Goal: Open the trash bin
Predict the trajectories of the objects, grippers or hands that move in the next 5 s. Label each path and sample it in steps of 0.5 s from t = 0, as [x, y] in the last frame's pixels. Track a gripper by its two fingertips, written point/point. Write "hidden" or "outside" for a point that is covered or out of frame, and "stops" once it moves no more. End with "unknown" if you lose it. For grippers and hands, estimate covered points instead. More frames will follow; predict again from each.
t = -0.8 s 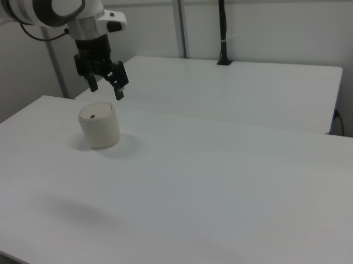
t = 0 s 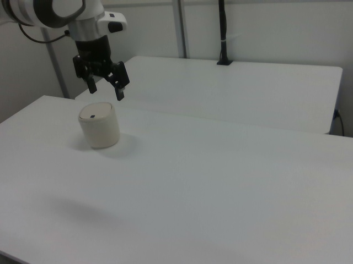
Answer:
cream trash bin lid: [96, 111] [96, 111] [96, 111] [96, 111] [96, 111] [96, 111] [96, 106] [95, 95] stops
gripper: [121, 99]/[96, 93] [116, 105]/[97, 102] [105, 101]/[105, 101] [98, 101]/[98, 101] [95, 110]/[95, 110] [95, 115]/[95, 114] [97, 104]/[97, 104] [99, 94]/[95, 90] [99, 91]/[90, 79] [104, 98]/[88, 87] [116, 100]/[92, 96]

